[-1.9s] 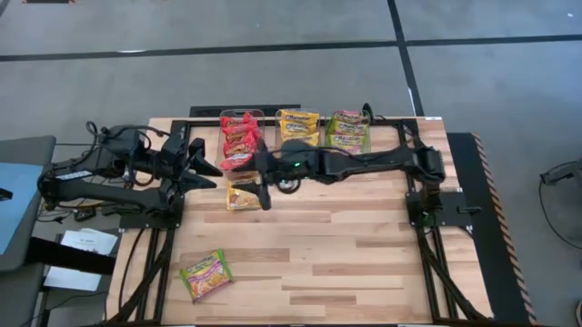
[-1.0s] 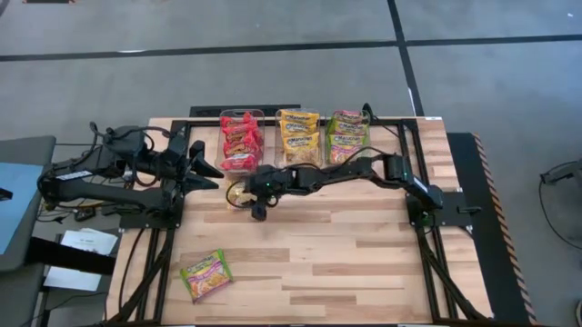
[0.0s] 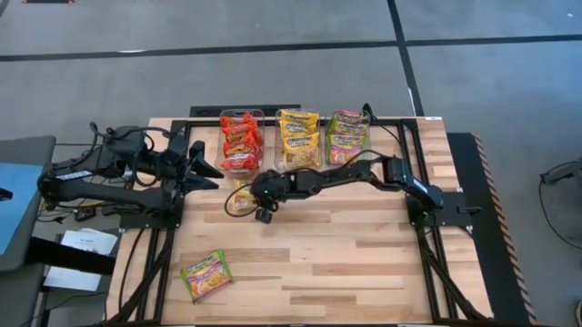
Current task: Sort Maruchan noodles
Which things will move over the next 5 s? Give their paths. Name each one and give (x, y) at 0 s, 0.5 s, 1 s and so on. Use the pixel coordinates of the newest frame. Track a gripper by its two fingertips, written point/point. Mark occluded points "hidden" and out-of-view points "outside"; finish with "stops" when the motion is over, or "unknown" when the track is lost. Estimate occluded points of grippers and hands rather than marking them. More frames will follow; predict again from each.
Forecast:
yellow Maruchan noodle packet: (248, 195) (248, 209) (253, 199) (270, 174) (288, 155) (294, 153) (296, 155) stops
robot's left gripper: (223, 177)/(218, 186) (223, 177)/(218, 186) (223, 179)/(219, 188) (220, 177)/(215, 186) (221, 173)/(217, 182) (221, 169)/(218, 179) (221, 169)/(218, 179) (222, 166)/(219, 176) (222, 159)/(221, 168) (222, 147)/(223, 157) (221, 142)/(222, 154)
robot's right gripper: (260, 206)/(261, 202) (258, 215)/(258, 215) (258, 205)/(258, 204) (271, 180)/(271, 180) (301, 136)/(301, 135) (305, 137)/(305, 137) (295, 152)/(295, 152) (298, 163)/(299, 160) (301, 164)/(302, 155) (299, 168)/(301, 161) (304, 173)/(307, 166)

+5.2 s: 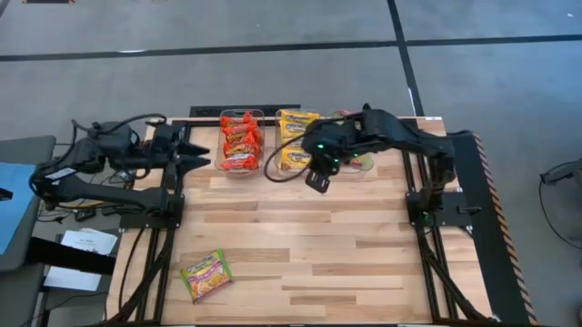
green and pink Maruchan noodle packet: (206, 275) (206, 275) (206, 275) (206, 275) (206, 275) (208, 284) (216, 296) (235, 288) (254, 267) (260, 256) (265, 247)
robot's left gripper: (212, 151)/(213, 160) (206, 217)/(207, 224) (195, 241)/(197, 249) (195, 252)/(198, 261) (199, 256)/(203, 265) (200, 270)/(205, 278) (210, 286)/(211, 288) (230, 285)/(230, 285) (250, 267)/(250, 267) (258, 253)/(258, 253) (261, 246)/(261, 246)
robot's right gripper: (309, 169)/(312, 162) (318, 171)/(322, 164) (317, 177)/(321, 170) (317, 180)/(322, 169) (319, 191)/(322, 179) (320, 198)/(322, 186) (321, 201)/(323, 188) (322, 201)/(324, 189) (334, 203)/(335, 193) (350, 220)/(352, 210) (352, 237)/(357, 230)

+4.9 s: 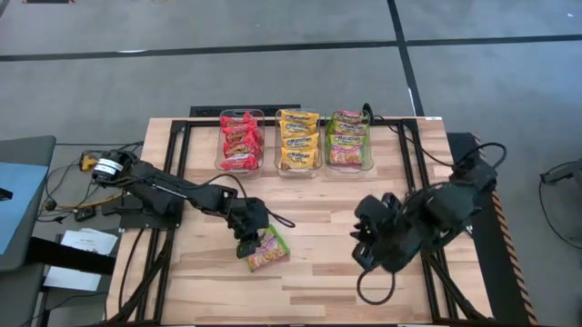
green and pink Maruchan noodle packet: (265, 248) (268, 242) (274, 239) (273, 236) (277, 233) (281, 230) (285, 227) (283, 228) (289, 227) (311, 206) (331, 161)
robot's left gripper: (261, 247)/(261, 247) (262, 241)/(262, 241) (267, 237)/(267, 237) (268, 236)/(268, 236) (269, 233)/(269, 233) (275, 229)/(275, 229) (281, 219)/(281, 219) (282, 217)/(282, 218) (284, 216)/(283, 222) (290, 191)/(289, 198) (290, 167)/(290, 173)
robot's right gripper: (351, 234)/(356, 226) (346, 255)/(352, 248) (314, 256)/(318, 250) (293, 239)/(297, 234) (288, 226)/(294, 219) (285, 221)/(291, 212) (286, 220)/(290, 214) (288, 217)/(288, 217) (293, 218)/(293, 218) (310, 200)/(310, 200) (337, 155)/(338, 155)

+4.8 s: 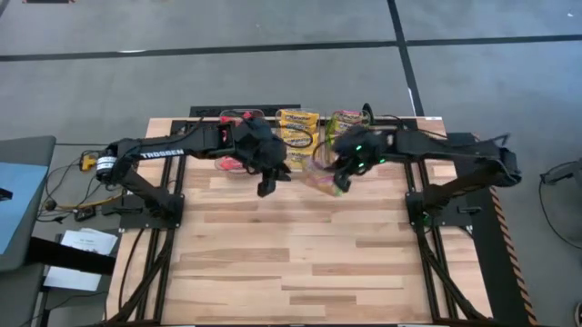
green and pink Maruchan noodle packet: (323, 176) (344, 138) (345, 141) (344, 151) (344, 157) stops
robot's left gripper: (291, 174)/(291, 180) (289, 160)/(290, 166) (290, 149)/(291, 154) (290, 148)/(291, 153) (288, 149)/(290, 154) (272, 147)/(273, 153) (237, 157)/(237, 163) (232, 176)/(231, 182) stops
robot's right gripper: (325, 171)/(325, 171) (351, 140)/(351, 139) (353, 141)/(353, 140) (345, 151)/(345, 150) (350, 156)/(352, 150) (350, 154)/(353, 146) (339, 142)/(341, 133) (350, 136)/(353, 130) (354, 145)/(352, 138) (378, 149)/(375, 139) (416, 154)/(414, 143)

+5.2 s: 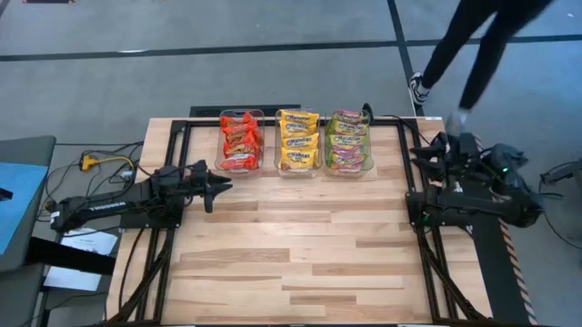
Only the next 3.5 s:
robot's right gripper: (410, 159)/(409, 148) (377, 172)/(379, 163) (365, 180)/(367, 171) stops

